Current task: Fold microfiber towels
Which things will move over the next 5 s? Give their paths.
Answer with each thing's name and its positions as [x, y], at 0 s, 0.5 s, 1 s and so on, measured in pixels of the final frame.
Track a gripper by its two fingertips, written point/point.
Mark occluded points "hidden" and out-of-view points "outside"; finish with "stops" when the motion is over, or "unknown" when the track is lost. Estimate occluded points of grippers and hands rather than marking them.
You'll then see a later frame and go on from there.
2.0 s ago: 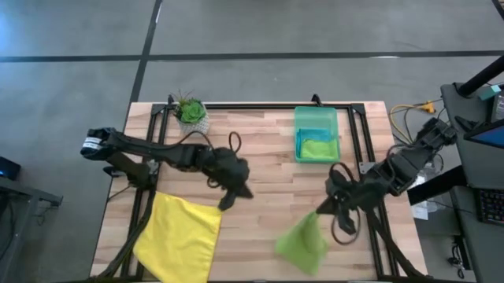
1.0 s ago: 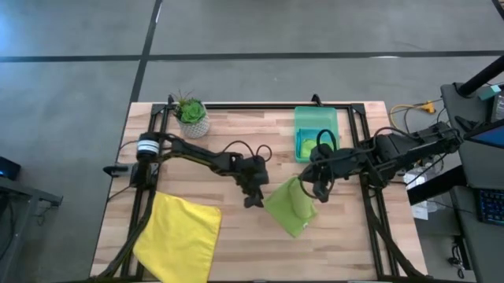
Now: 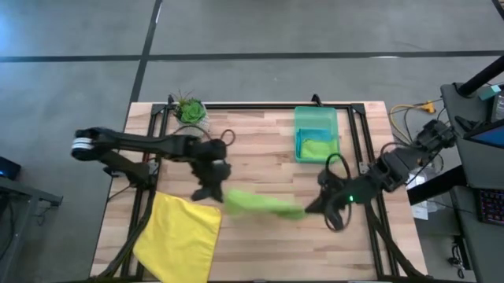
green microfiber towel: [262, 205] [263, 212] [266, 213] [272, 202] [273, 200] [273, 201] [272, 199] [276, 200] [277, 201] [282, 218] [281, 221]
robot's left gripper: [222, 203]/[222, 203] [233, 194]/[233, 194] [247, 179]/[247, 179] [248, 165]/[249, 170] [239, 182]/[240, 189] [235, 196]/[235, 196] [217, 199]/[217, 199] [230, 195]/[230, 195] [256, 191]/[256, 191] [266, 187]/[266, 187] [266, 184]/[266, 184]
robot's right gripper: [305, 212]/[305, 211] [303, 215]/[303, 215] [313, 198]/[313, 198] [325, 187]/[328, 185] [294, 201]/[296, 196] [301, 203]/[301, 203] [304, 201]/[304, 201] [298, 205]/[298, 205] [287, 225]/[287, 225] [295, 251]/[295, 251] [309, 223]/[309, 223]

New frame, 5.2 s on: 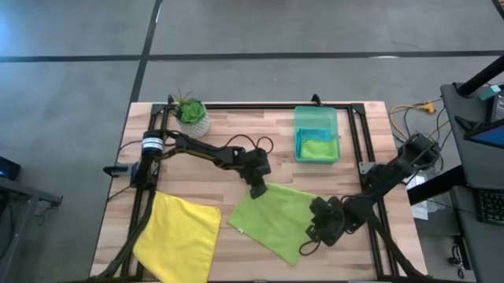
green microfiber towel: [280, 222] [279, 215] [278, 211] [276, 209] [275, 208] [285, 217] stops
robot's left gripper: [265, 190]/[265, 190] [258, 193]/[258, 193] [255, 167]/[255, 167] [236, 172]/[236, 172] [235, 173]/[235, 173] [238, 172]/[238, 172] [247, 186]/[247, 186] [253, 214]/[253, 214] [252, 222]/[254, 222] [255, 221]/[261, 222] [257, 220]/[264, 220]
robot's right gripper: [311, 221]/[311, 221] [311, 197]/[311, 197] [280, 189]/[280, 189] [266, 187]/[267, 181] [264, 184]/[264, 184] [281, 216]/[281, 216] [281, 222]/[281, 218] [291, 213]/[292, 207] [304, 207]/[305, 204] stops

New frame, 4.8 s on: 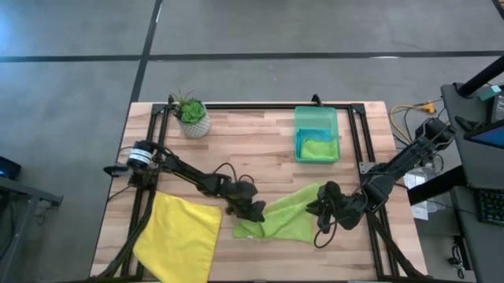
green microfiber towel: [285, 217] [285, 217] [285, 217] [284, 216] [280, 210] [277, 205] stops
robot's left gripper: [256, 222]/[263, 222] [258, 218]/[265, 218] [261, 217]/[262, 217] [266, 207]/[266, 207] [259, 178]/[259, 178] [249, 165]/[249, 165] [247, 160]/[248, 164] [245, 192]/[242, 199] [246, 206]/[244, 214] [239, 225]/[238, 230] [230, 237]/[228, 242]
robot's right gripper: [306, 210]/[307, 206] [306, 210]/[307, 206] [306, 210]/[307, 207] [307, 218]/[308, 215] [298, 234]/[299, 231] [301, 239]/[303, 237] [302, 233]/[303, 231] [301, 213]/[302, 211] [300, 213]/[302, 210] [303, 221]/[304, 218] [309, 237]/[309, 233]

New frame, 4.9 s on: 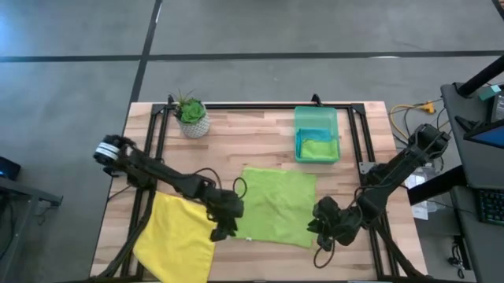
green microfiber towel: [276, 207] [276, 207] [276, 207] [276, 207] [276, 207] [276, 208] [276, 209] [272, 231] [272, 227] [272, 222] [273, 220]
robot's left gripper: [236, 231]/[235, 236] [225, 242]/[223, 248] [231, 225]/[230, 231] [234, 233]/[231, 238] [237, 231]/[231, 242] [238, 229]/[234, 239] [235, 229]/[235, 229] [237, 242]/[236, 242] [233, 230]/[233, 230] [233, 216]/[233, 216] [234, 213]/[234, 213]
robot's right gripper: [307, 229]/[308, 226] [316, 255]/[315, 251] [309, 254]/[307, 244] [308, 249]/[307, 240] [308, 246]/[307, 240] [307, 245]/[307, 243] [308, 246]/[308, 246] [311, 256]/[311, 256] [310, 232]/[310, 232] [306, 215]/[306, 215] [305, 210]/[305, 210]

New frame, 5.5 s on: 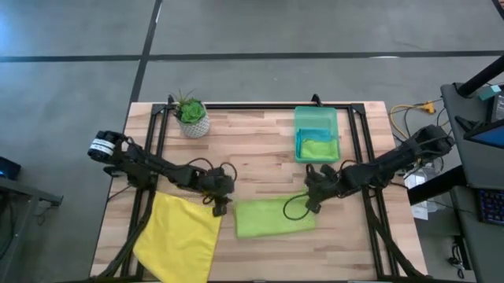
robot's left gripper: [231, 193]/[232, 200] [255, 212]/[255, 214] [255, 223]/[255, 223] [249, 227]/[249, 227] [247, 227]/[247, 227] [253, 195]/[253, 195] [240, 229]/[240, 229] [244, 239]/[244, 239] [244, 242]/[244, 243] [252, 239]/[246, 245] [252, 243]/[246, 249]
robot's right gripper: [306, 193]/[308, 189] [298, 212]/[298, 207] [299, 208]/[300, 205] [296, 198]/[297, 197] [304, 218]/[304, 217] [303, 224]/[303, 224] [299, 207]/[299, 207] [295, 199]/[295, 199] [291, 241]/[291, 241] [286, 267]/[282, 257] [279, 266]/[276, 255]

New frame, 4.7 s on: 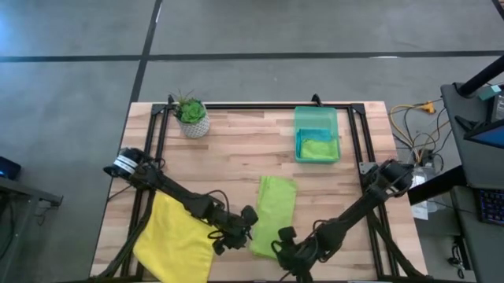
green microfiber towel: [273, 218] [274, 218] [274, 218] [274, 218] [274, 219] [275, 220] [274, 223] [273, 221] [272, 214] [271, 210] [271, 206]
robot's left gripper: [251, 240]/[245, 246] [253, 246]/[247, 252] [253, 248]/[247, 254] [257, 248]/[252, 254] [258, 252]/[255, 256] [256, 248]/[256, 248] [252, 255]/[251, 256] [258, 236]/[258, 236] [261, 213]/[261, 213] [261, 200]/[261, 200] [261, 199]/[261, 199]
robot's right gripper: [283, 269]/[279, 257] [281, 263]/[278, 252] [287, 259]/[282, 250] [289, 260]/[284, 251] [289, 260]/[285, 253] [286, 256]/[286, 256] [286, 262]/[286, 262] [286, 252]/[286, 252] [290, 222]/[290, 222] [289, 210]/[289, 210] [289, 207]/[289, 207]

